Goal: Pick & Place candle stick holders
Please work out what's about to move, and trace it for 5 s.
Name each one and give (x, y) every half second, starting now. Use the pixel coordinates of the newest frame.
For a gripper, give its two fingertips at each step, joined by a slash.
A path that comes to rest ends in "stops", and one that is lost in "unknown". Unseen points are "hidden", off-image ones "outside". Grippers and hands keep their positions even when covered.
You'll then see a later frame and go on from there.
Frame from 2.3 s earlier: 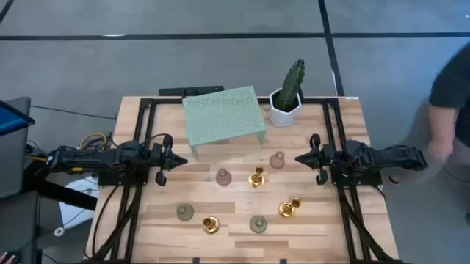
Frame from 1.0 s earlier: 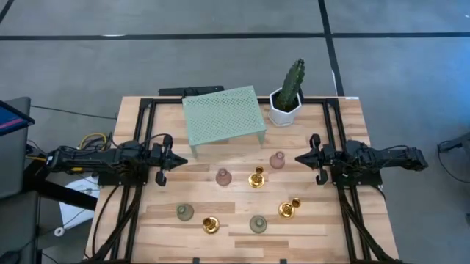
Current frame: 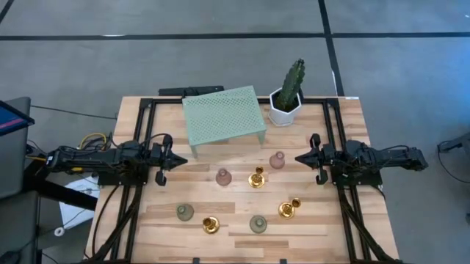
left gripper: (188, 162)/(188, 161) (185, 171)/(185, 169) (183, 187)/(184, 186) (179, 195)/(181, 192) (176, 202)/(178, 199) (175, 208)/(178, 203) (178, 212)/(183, 204) (181, 216)/(187, 204) (184, 215)/(191, 203) (188, 216)/(195, 204) (191, 219)/(197, 206)
right gripper: (295, 158)/(295, 159) (295, 151)/(295, 153) (295, 145)/(295, 147) (296, 144)/(295, 145) stops

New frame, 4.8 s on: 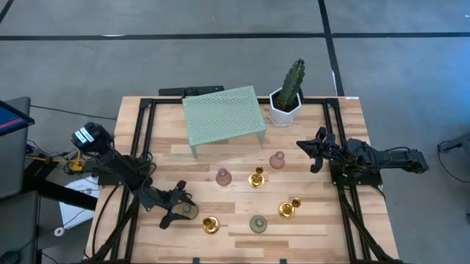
green glass candle holder: (189, 210) (189, 211) (190, 207) (191, 199) (193, 192) (194, 184) (194, 155) (194, 121) (195, 105) stops
left gripper: (191, 219)/(197, 206) (193, 216)/(197, 207) (195, 210)/(197, 202) (196, 202)/(197, 194) (198, 194)/(198, 186) (199, 185)/(199, 176) (200, 156)/(198, 148) (200, 122)/(196, 115) (200, 106)/(195, 99) stops

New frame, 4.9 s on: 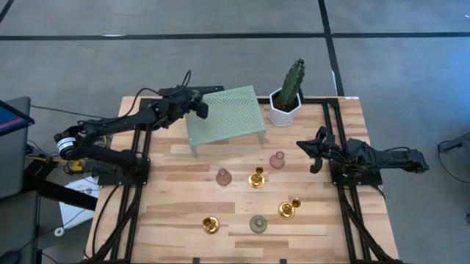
left gripper: (202, 105)/(198, 98) (202, 105)/(198, 98) (206, 100)/(191, 95) (200, 115)/(189, 106) (195, 143)/(192, 131) (192, 168)/(194, 161) (188, 190)/(190, 188) (187, 203)/(188, 202) (187, 207)/(188, 205) (190, 207)/(191, 206) (192, 207)/(193, 205)

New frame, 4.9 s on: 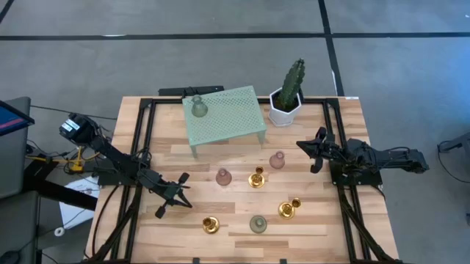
gold candlestick holder: (210, 224) (210, 224) (210, 224) (210, 224) (210, 224) (210, 224) (210, 224) (210, 224) (213, 220) (216, 212) (220, 194)
left gripper: (192, 208)/(192, 206) (194, 204)/(195, 203) (196, 201)/(197, 199) (200, 201)/(201, 199) (203, 217)/(210, 209) (204, 227)/(213, 216) (207, 229)/(215, 219) (209, 225)/(214, 219) (211, 220)/(214, 217) (215, 214)/(217, 211) (221, 196)/(222, 193)

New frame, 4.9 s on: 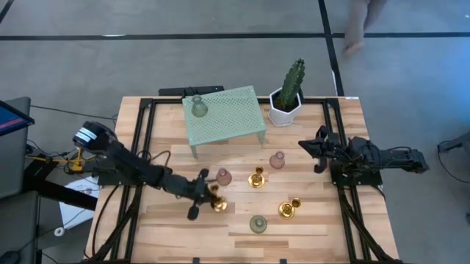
gold candlestick holder: (217, 199) (231, 173) (234, 166) (236, 158) (236, 153) (236, 152) (239, 140) (242, 124) (245, 108) (239, 101) (232, 94)
left gripper: (218, 200)/(219, 197) (234, 177)/(234, 175) (236, 170)/(237, 167) (239, 162)/(239, 159) (240, 156)/(240, 154) (240, 156)/(240, 153) (235, 159)/(236, 151) (229, 163)/(230, 149) (217, 175)/(218, 159) (199, 183)/(199, 180) (193, 189)/(193, 188)
right gripper: (298, 142)/(298, 143) (296, 142)/(296, 143) (272, 143)/(272, 146) (247, 145)/(247, 149) (238, 145)/(238, 156) (234, 148)/(234, 153) (235, 135)/(235, 138) (238, 118)/(238, 121) (242, 100)/(241, 103) (236, 95)/(235, 98) (229, 88)/(228, 91)

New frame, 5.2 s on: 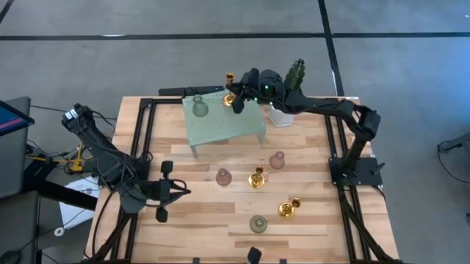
gold candlestick holder: (229, 92) (235, 89) (228, 92) (220, 95) (220, 95) (222, 98) stops
right gripper: (226, 85)/(225, 88) (231, 82)/(231, 85) (224, 85)/(223, 88) (216, 88)/(215, 91) (215, 88)/(214, 91) (217, 90)/(216, 93) (224, 87)/(221, 92) (245, 96)/(241, 108) (261, 119)/(259, 127) (277, 143)/(276, 147) (288, 159)/(288, 160)

